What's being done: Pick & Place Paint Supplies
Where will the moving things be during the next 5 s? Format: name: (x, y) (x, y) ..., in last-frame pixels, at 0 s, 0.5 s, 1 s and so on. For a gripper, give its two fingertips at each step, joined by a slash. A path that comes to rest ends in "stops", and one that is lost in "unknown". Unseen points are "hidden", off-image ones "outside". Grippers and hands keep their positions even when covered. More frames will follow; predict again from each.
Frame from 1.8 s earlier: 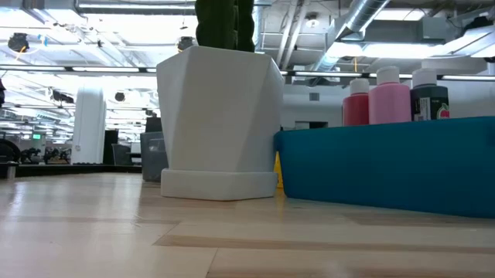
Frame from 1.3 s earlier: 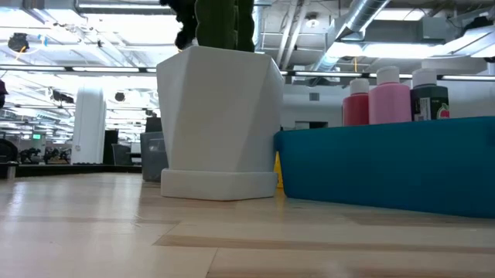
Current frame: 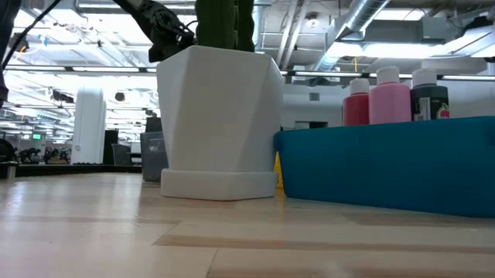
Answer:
robot's left gripper: (209, 138)/(210, 137) (203, 147)/(203, 147) (204, 147)/(205, 147) (204, 148)/(205, 146) (208, 131)/(209, 128) (206, 74)/(208, 71) (190, 30)/(191, 27) (175, 25)/(176, 21) (179, 16)/(180, 10) (185, 8)/(186, 3) (184, 9)/(185, 4)
robot's right gripper: outside outside outside outside outside outside (286, 0)/(289, 6) (295, 8)/(299, 12) (299, 24)/(304, 28) (327, 43)/(334, 50) (320, 67)/(328, 73)

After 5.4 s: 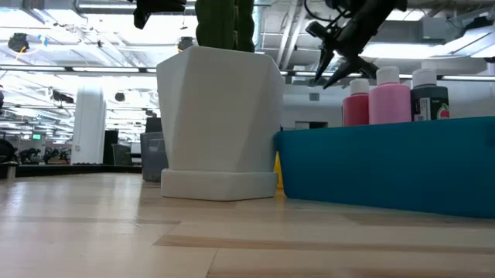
robot's left gripper: (184, 9)/(185, 4) (184, 9)/(185, 4) (191, 5)/outside (196, 12)/(197, 7) (197, 9)/(198, 3) stops
robot's right gripper: (314, 82)/(322, 88) (311, 110)/(321, 115) (299, 137)/(307, 140) (294, 150)/(302, 152) (299, 164)/(307, 166) (298, 169)/(306, 170) (295, 168)/(303, 169) (298, 182)/(306, 182) (300, 184)/(306, 185) (300, 184)/(301, 184) (299, 173)/(299, 173)

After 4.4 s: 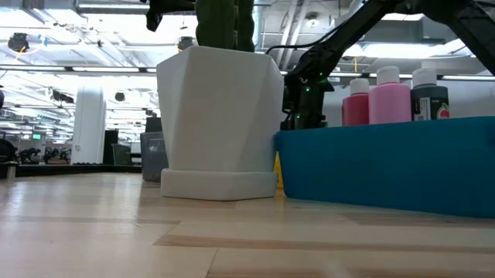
robot's right gripper: (301, 184)/(302, 184) (297, 174)/(297, 174) (300, 174)/(301, 174) (302, 173)/(302, 173) (295, 172)/(305, 173) (291, 176)/(304, 177) (301, 183)/(309, 183) (304, 184)/(306, 184) (302, 179)/(302, 179) (300, 170)/(301, 170) (300, 169)/(300, 169)

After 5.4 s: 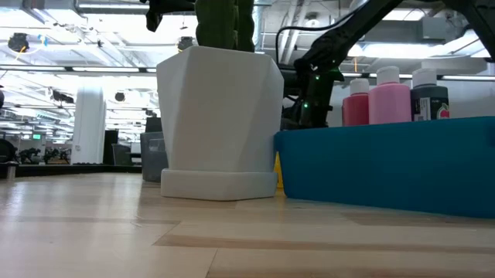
paintbrush with orange handle: hidden hidden hidden (292, 128) (292, 123) (281, 110) (271, 105) (269, 119) hidden hidden hidden
robot's left gripper: (197, 8)/(198, 2) (197, 8)/(198, 2) (193, 18)/(195, 13) (191, 22)/(193, 16) (192, 16)/(194, 10) (190, 10)/(191, 3) (183, 18)/(184, 12) stops
robot's right gripper: (300, 169)/(300, 169) (306, 169)/(306, 169) (310, 169)/(310, 169) (305, 134)/(305, 134) (303, 120)/(303, 120) (296, 112)/(296, 112) (285, 104)/(285, 104) (281, 116)/(281, 116) (286, 139)/(286, 139) (287, 141)/(287, 141) (287, 147)/(287, 147)

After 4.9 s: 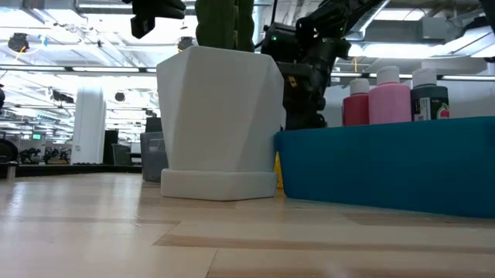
robot's left gripper: (183, 17)/(184, 10) (183, 17)/(184, 10) (183, 17)/(184, 11) (183, 18)/(184, 11) (176, 28)/(176, 23) (175, 27)/(176, 22) (175, 31)/(177, 26) (175, 36)/(177, 32) stops
robot's right gripper: (287, 147)/(287, 147) (288, 147)/(288, 147) (286, 145)/(290, 149) (279, 130)/(283, 135) (307, 124)/(307, 124) (345, 111)/(345, 111) (354, 110)/(354, 110) (373, 104)/(373, 104) (402, 71)/(402, 71) (400, 75)/(400, 75) (402, 64)/(402, 64)

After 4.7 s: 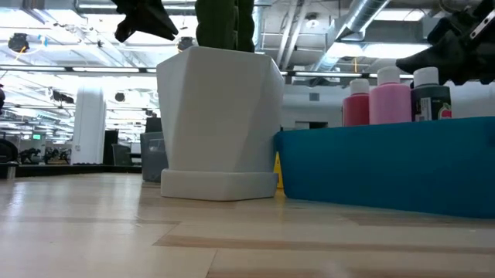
robot's left gripper: (174, 39)/(177, 34) (174, 39)/(177, 34) (174, 39)/(177, 35) outside outside (128, 22)/(128, 22) (114, 66)/(114, 66) (115, 78)/(115, 78) (118, 93)/(118, 92) (117, 101)/(117, 101) (117, 101)/(117, 101)
robot's right gripper: (397, 64)/(397, 64) (402, 60)/(402, 60) (402, 71)/(402, 71) stops

